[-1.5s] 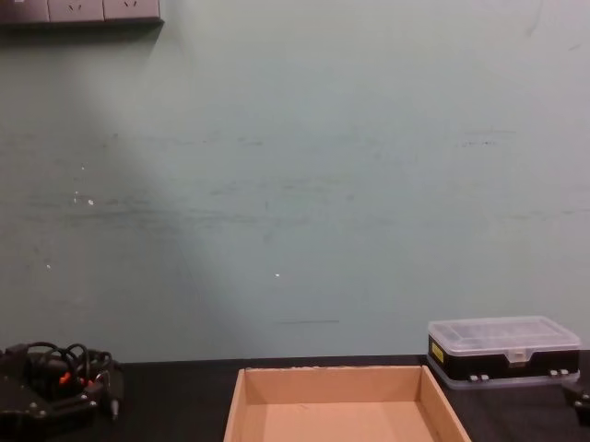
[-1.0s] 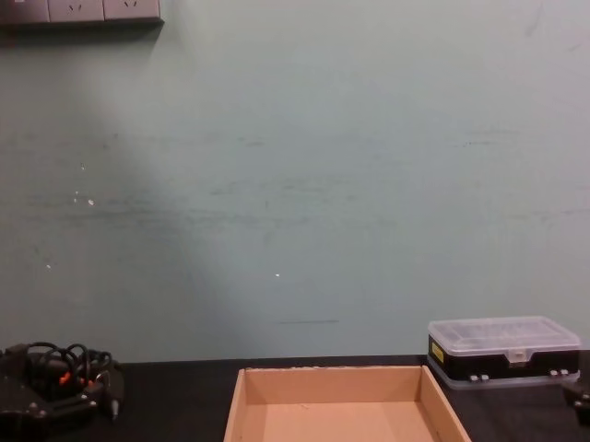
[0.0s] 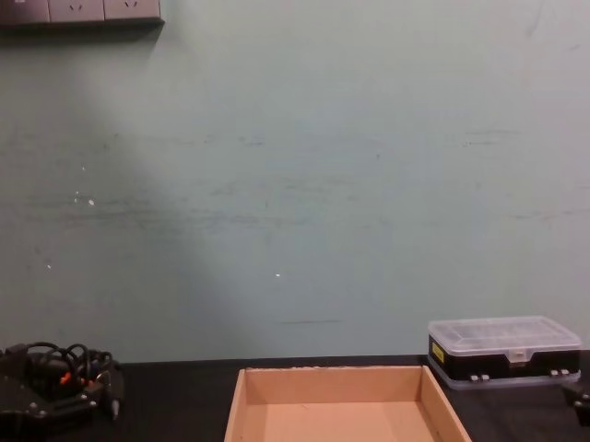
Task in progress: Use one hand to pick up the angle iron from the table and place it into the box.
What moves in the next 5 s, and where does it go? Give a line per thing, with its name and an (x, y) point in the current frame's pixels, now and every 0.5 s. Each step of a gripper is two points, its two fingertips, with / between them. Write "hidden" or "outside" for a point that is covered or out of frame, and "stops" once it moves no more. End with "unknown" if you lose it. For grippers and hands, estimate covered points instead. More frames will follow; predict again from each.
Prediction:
robot's right gripper: (571, 392)/outside (553, 308)/outside (496, 293)/(552, 258) (437, 365)/(483, 319) outside/(433, 392) outside/(419, 425) outside outside outside outside outside

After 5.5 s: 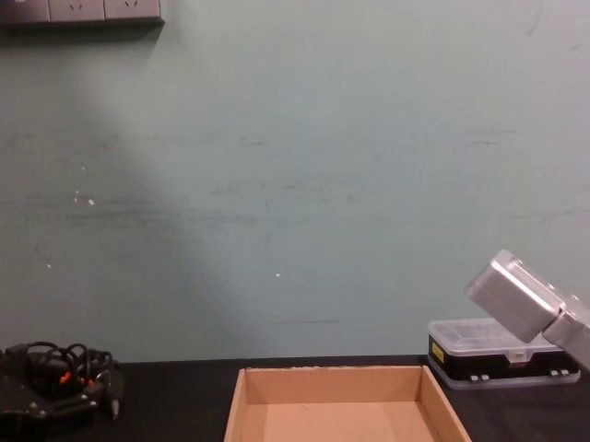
silver angle bracket: hidden hidden hidden hidden hidden hidden hidden hidden (386, 387) (390, 397) (391, 413)
robot's right gripper: outside outside outside outside outside outside/(355, 440) (360, 353)/(380, 334) (368, 376)/(389, 358) (375, 391)/(396, 374) (376, 395)/(398, 377) (364, 403)/(407, 369)

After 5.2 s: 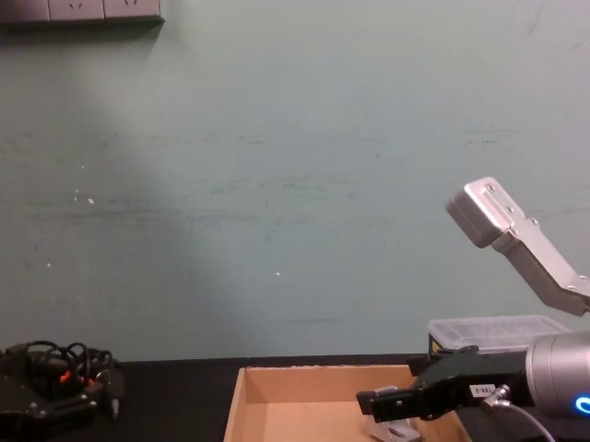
robot's right gripper: (363, 404)/(410, 367) (362, 390)/(410, 354) (352, 338)/(397, 301) (338, 379)/(363, 325) outside/(348, 403) outside outside outside outside outside outside

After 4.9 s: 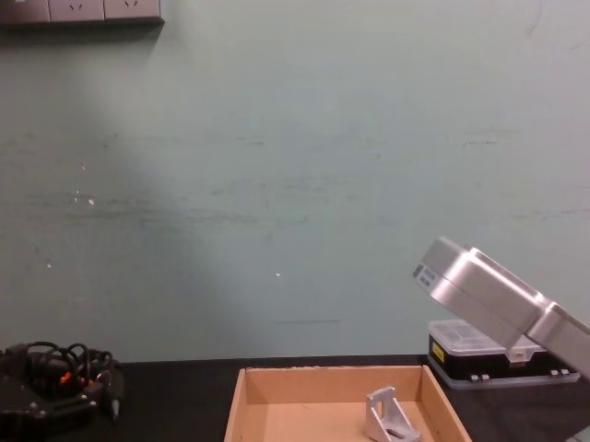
silver angle bracket: hidden hidden hidden hidden hidden (350, 365) (335, 389) (329, 407) (328, 431) stops
robot's right gripper: outside outside outside (308, 429)/(309, 422) (344, 329)/(347, 325) (348, 360)/(352, 356) (330, 386)/(333, 382) (322, 391)/(329, 382) (309, 400)/(333, 370) (308, 384)/(348, 339) (300, 317)/(344, 276)

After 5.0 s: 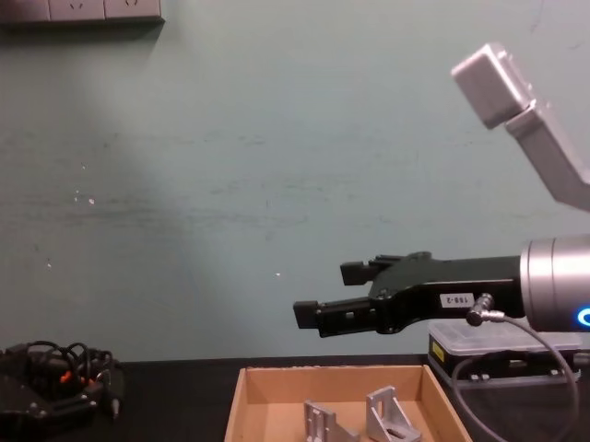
robot's right gripper: (300, 317)/(344, 276) (249, 385)/(296, 327) outside/(278, 421) outside outside outside outside outside outside outside outside

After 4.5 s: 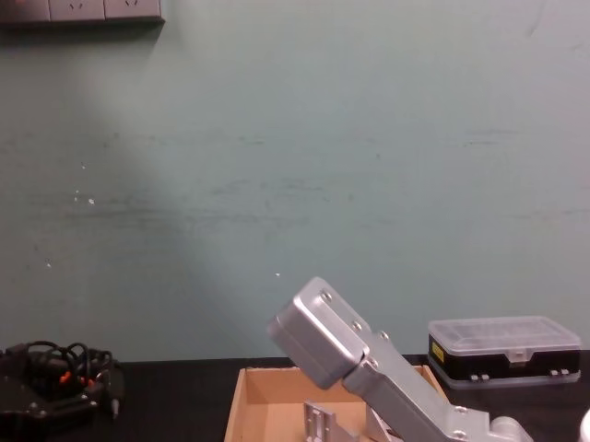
silver angle bracket: hidden hidden hidden (200, 429) (279, 395) (316, 408) (312, 423) (302, 439) stops
robot's right gripper: outside outside outside outside/(201, 430) (271, 389)/(296, 363) (302, 425)/(326, 398) (297, 437)/(320, 410) outside/(332, 404) (291, 410)/(342, 360) (371, 346)/(424, 304) (444, 349)/(500, 310)

